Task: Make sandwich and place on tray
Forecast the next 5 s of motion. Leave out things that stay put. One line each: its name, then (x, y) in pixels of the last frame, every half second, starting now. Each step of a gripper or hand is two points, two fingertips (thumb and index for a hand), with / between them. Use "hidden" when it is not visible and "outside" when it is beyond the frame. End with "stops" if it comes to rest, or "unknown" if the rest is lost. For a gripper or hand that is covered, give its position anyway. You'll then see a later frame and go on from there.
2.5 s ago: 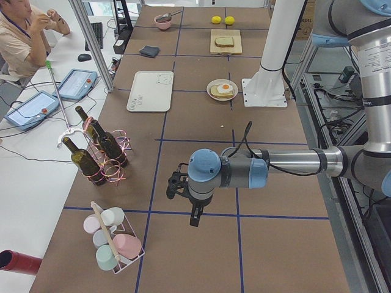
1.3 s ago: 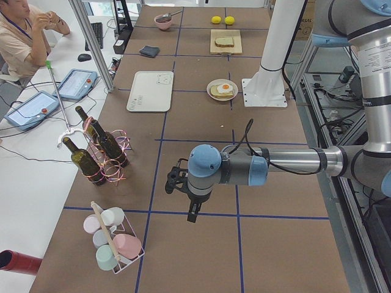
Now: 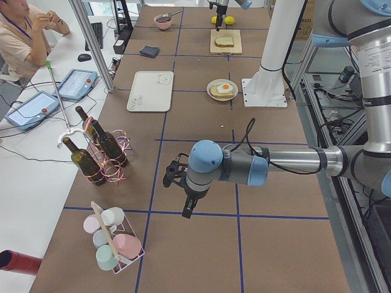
plain bread slice: (224, 42) (224, 42) (224, 42) (224, 42) (224, 42) (224, 43) (223, 51) (222, 63) (221, 75) (222, 83) (221, 85)
robot's right gripper: (217, 33)/(216, 29) (220, 40)/(219, 36) (221, 41)/(220, 38) (221, 41)/(220, 39) (221, 41)/(221, 41) (221, 40)/(221, 40) (219, 44)/(219, 44) (213, 59)/(213, 59) (217, 72)/(217, 72) (219, 79)/(219, 79) (218, 81)/(218, 81)

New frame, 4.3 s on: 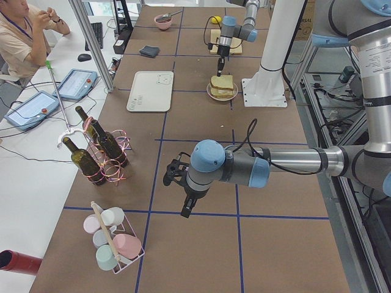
robot's left gripper: (186, 212)/(195, 191) (186, 212)/(195, 191) (186, 213)/(195, 192) (180, 209)/(191, 189) (155, 186)/(172, 171) (159, 155)/(175, 142) (181, 130)/(192, 115) (199, 118)/(204, 104) (210, 107)/(212, 95) (216, 104)/(216, 96) (218, 104)/(219, 98)
robot's right gripper: (219, 78)/(219, 78) (219, 80)/(219, 80) (217, 81)/(216, 80) (209, 74)/(209, 69) (197, 57)/(196, 51) (193, 31)/(190, 24) (202, 13)/(200, 7) (207, 10)/(205, 4) stops

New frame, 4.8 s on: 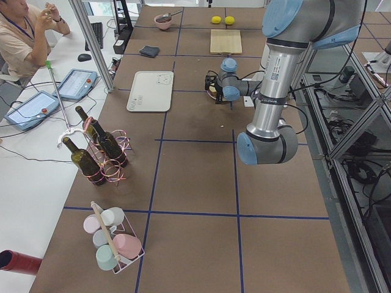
plain bread slice: (221, 87) (221, 87) (221, 87) (211, 84) (190, 79) (167, 79) (152, 80) (151, 82) stops
round white plate: (222, 90) (222, 90) (222, 90) (212, 87) (192, 81) (169, 81) (154, 83) (152, 85) stops
bread slice with fried egg: (222, 91) (222, 91) (222, 91) (212, 88) (192, 82) (169, 82) (154, 84) (153, 86) stops
hand on the right: (49, 9)/(46, 5) (50, 10)/(47, 6) (51, 12)/(49, 8) (51, 12)/(49, 8) (51, 11)/(49, 7) (49, 15)/(47, 12) (47, 18)/(45, 15) stops
robot's left gripper: (217, 104)/(217, 97) (220, 105)/(220, 99) (223, 103)/(223, 101) (222, 98)/(222, 97) (197, 92)/(197, 91) (163, 89)/(163, 89) (150, 93)/(150, 93) (149, 97)/(150, 92) (150, 100)/(156, 90) (158, 115)/(165, 102) (171, 160)/(177, 143)

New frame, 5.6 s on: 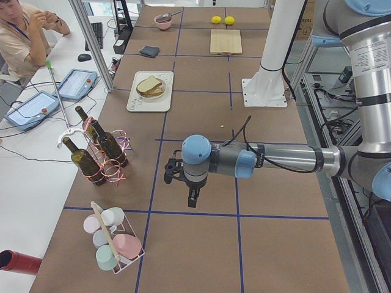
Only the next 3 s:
robot's left gripper: (193, 202)/(197, 182) (197, 212)/(201, 190) (197, 213)/(201, 192) stops

